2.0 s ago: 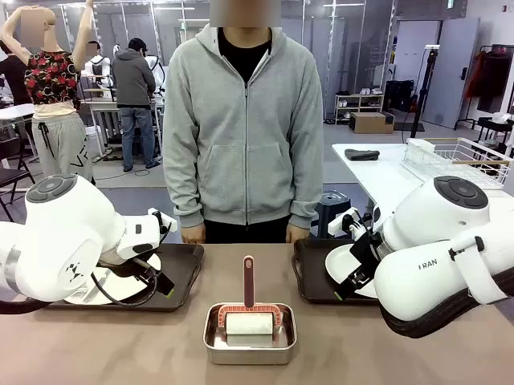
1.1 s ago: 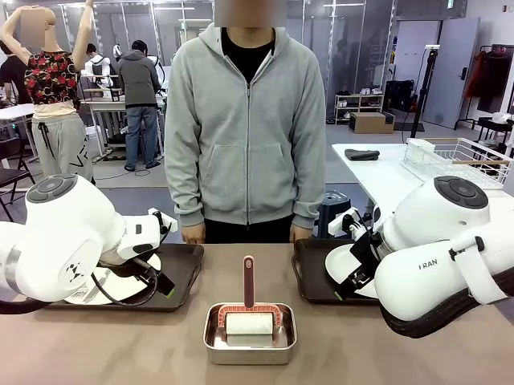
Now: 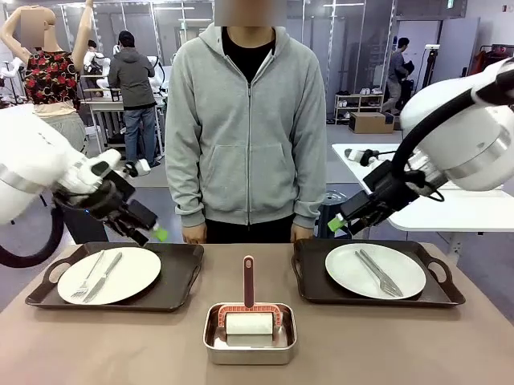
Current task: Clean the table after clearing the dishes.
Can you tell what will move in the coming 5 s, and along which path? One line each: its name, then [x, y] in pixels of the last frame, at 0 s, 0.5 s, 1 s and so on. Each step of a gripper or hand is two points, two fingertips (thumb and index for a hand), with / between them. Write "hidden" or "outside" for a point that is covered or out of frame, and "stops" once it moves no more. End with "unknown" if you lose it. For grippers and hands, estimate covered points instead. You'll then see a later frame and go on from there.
dark brown tray: [376, 273] [376, 273] [376, 273] [376, 273] [376, 273] [376, 273] [373, 258] [367, 234] [362, 210] [368, 195] [378, 183]
white plate: [375, 271] [375, 271] [375, 271] [375, 271] [375, 271] [375, 271] [372, 256] [367, 230] [362, 204] [367, 190] [375, 178]
silver fork: [378, 274] [378, 274] [378, 274] [378, 274] [378, 274] [378, 274] [376, 258] [372, 232] [368, 206] [371, 191] [376, 179]
silver knife: [382, 273] [382, 273] [382, 273] [382, 273] [382, 273] [382, 273] [379, 257] [373, 230] [367, 203] [370, 188] [376, 177]
hand on the left: [205, 243]/[199, 249] [204, 243]/[199, 249] [202, 243]/[197, 249] [205, 242]/[200, 249] [247, 230]/[247, 237] [286, 237]/[282, 245] [301, 238]/[293, 246] [305, 226]/[299, 232] [308, 213]/[304, 219] [332, 201]/[328, 206] [360, 188]/[356, 194]
hand on the right: [292, 241]/[296, 248] [290, 241]/[295, 248] [288, 240]/[293, 246] [286, 237]/[288, 242] [339, 224]/[344, 232] [395, 235]/[405, 241] [401, 231]/[412, 235] [378, 207]/[388, 209] [355, 184]/[363, 182] outside outside
robot's left gripper: [164, 238]/[147, 242] [97, 210]/[98, 233] [2, 214]/[9, 242] outside stops
robot's right gripper: [351, 232]/[332, 226] [391, 221]/[387, 196] [476, 233]/[477, 202] outside outside outside outside outside outside outside [478, 222]/[473, 204]

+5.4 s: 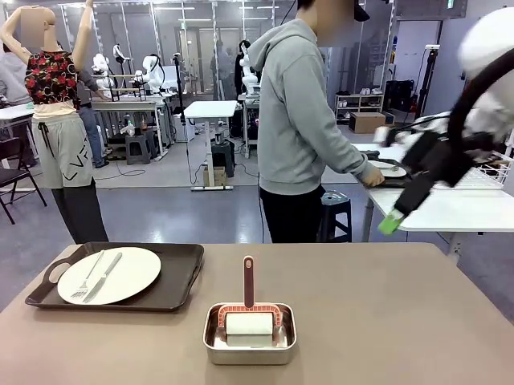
robot's right gripper: [389, 230]/[384, 231] [343, 253]/[336, 268] [346, 247]/[340, 262] [331, 247]/[327, 263] [284, 258]/[286, 276] [270, 261]/[275, 278] [257, 266]/[262, 281] [252, 270]/[253, 284] [249, 272]/[248, 284] [248, 280]/[247, 290] [247, 282]/[247, 287]

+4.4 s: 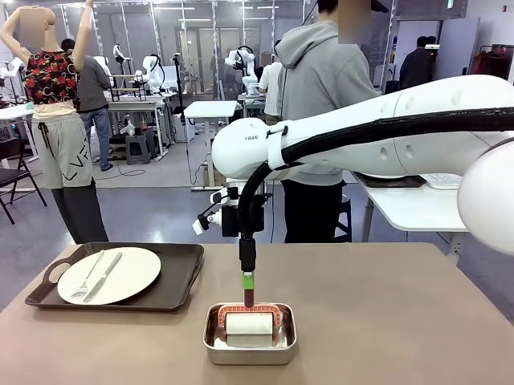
pink lint roller: [250, 305] [250, 305] [250, 305] [252, 278] [255, 251] [255, 249] [271, 245] [297, 248] [326, 254] [329, 255] [330, 258]
white plate: [381, 170] [381, 170] [381, 170] [381, 170] [381, 170] [381, 170] [381, 170] [381, 170] [381, 170] [380, 167] [378, 157]
silver fork: hidden hidden hidden hidden [384, 128] [401, 127] [420, 138] hidden hidden hidden hidden
silver knife: hidden hidden hidden hidden [384, 126] [401, 125] [421, 137] hidden hidden hidden hidden
hand on the left: outside outside outside outside [376, 124]/[376, 131] [403, 119]/[403, 126] [427, 126]/[423, 134] [415, 141]/[412, 148] [394, 156]/[393, 163] [389, 158]/[389, 165] [392, 147]/[392, 153]
robot's right gripper: [248, 278]/[247, 289] [248, 283]/[247, 289] [248, 284]/[247, 284] [248, 272]/[248, 275] [253, 227]/[253, 230] [254, 228]/[253, 231] [270, 220]/[267, 222] [315, 240]/[309, 238] [347, 239]/[341, 236] [344, 238]/[337, 236] [347, 246]/[341, 242]

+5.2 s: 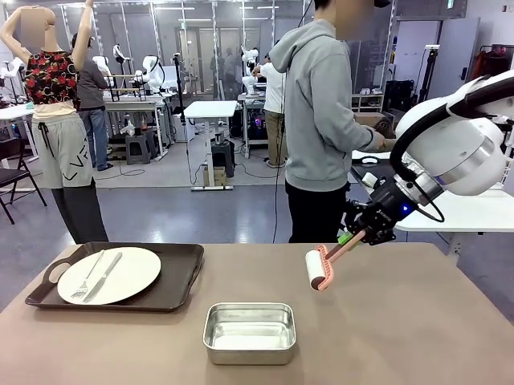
pink lint roller: [331, 260] [327, 265] [325, 276] [338, 278] [362, 279] [395, 280] [430, 280] [452, 277] [467, 272] [479, 268] [480, 269]
white plate: [377, 152] [375, 149] [376, 148] [382, 139] [404, 127] [453, 115] [478, 127] [479, 140] [479, 143] stops
dark gray cloth: [384, 129] [385, 133] [391, 135] [393, 129] [386, 134] [373, 139] [364, 142] [361, 146] [361, 149] stops
hand on the left: [394, 141]/[394, 148] [394, 139]/[394, 147] [394, 136]/[392, 144] [387, 131]/[386, 139] [400, 126]/[398, 133] [451, 112]/[448, 119] [485, 114]/[487, 121] [468, 127]/[471, 134] [433, 138]/[432, 147] [398, 151]/[395, 161] [360, 175]/[363, 181]
robot's right gripper: [347, 247]/[341, 242] [342, 252]/[337, 247] [341, 263]/[335, 258] [350, 266]/[345, 261] [375, 267]/[370, 262] [413, 267]/[408, 263] [448, 267]/[442, 263] [482, 265]/[475, 260] [492, 257]/[484, 253] [496, 250]/[487, 247] [498, 253]/[490, 249]

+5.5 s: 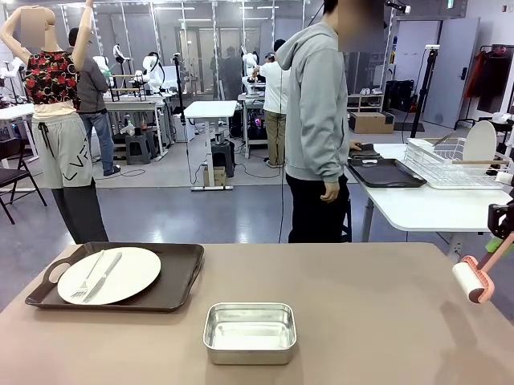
pink lint roller: [482, 270] [471, 255] [461, 240] [398, 230] [329, 243] [322, 248] [295, 261] [264, 275] [250, 291] [248, 299] [247, 304]
hand on the left: [322, 198]/[330, 202] [323, 198]/[331, 202] [324, 197]/[332, 201] [288, 202]/[295, 207] [215, 218]/[213, 225] [221, 218]/[219, 224] [224, 224]/[221, 230] [225, 233]/[222, 238] [208, 239]/[205, 244] [197, 241]/[193, 246] [205, 241]/[200, 247]
hand on the right: [360, 149]/[363, 144] outside outside outside [308, 211]/[311, 217] [305, 220]/[307, 227] [308, 228]/[311, 234] [314, 235]/[317, 240] [294, 238]/[299, 244] [283, 240]/[287, 245] [289, 239]/[293, 245]
robot's right gripper: [498, 252]/[490, 249] [498, 252]/[490, 249] [482, 227]/[475, 225] [403, 205]/[399, 206] [336, 222]/[333, 226] [323, 230]/[321, 234] [310, 230]/[308, 234] [258, 248]/[257, 253] [249, 268]/[248, 273] [246, 275]/[246, 280] [245, 283]/[245, 288]

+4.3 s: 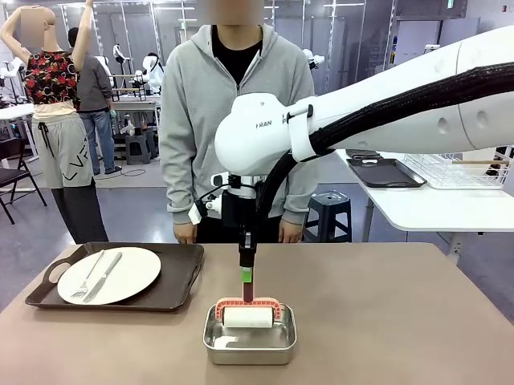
hand on the left: [194, 241]/[190, 246] [202, 241]/[197, 247] [208, 241]/[203, 247] [211, 241]/[207, 246] [208, 240]/[205, 245] [206, 239]/[202, 244] [204, 239]/[201, 243] [203, 239]/[200, 244] [190, 238]/[186, 243] [175, 239]/[170, 244] [186, 241]/[181, 247]
hand on the right: [280, 240]/[285, 245] [286, 239]/[291, 245] [291, 239]/[295, 244] [293, 238]/[298, 244] [291, 238]/[295, 244] [288, 238]/[293, 244] [287, 238]/[292, 244] [287, 238]/[291, 244] [278, 239]/[283, 245] [266, 241]/[271, 246] [271, 241]/[276, 246]
robot's right gripper: [246, 276]/[246, 281] [245, 277]/[245, 282] [245, 284]/[244, 289] [246, 278]/[244, 288] [245, 260]/[243, 278] [246, 251]/[243, 272] [247, 250]/[244, 272] [247, 250]/[244, 272] [247, 250]/[244, 271] [252, 216]/[242, 222] [310, 196]/[304, 178]

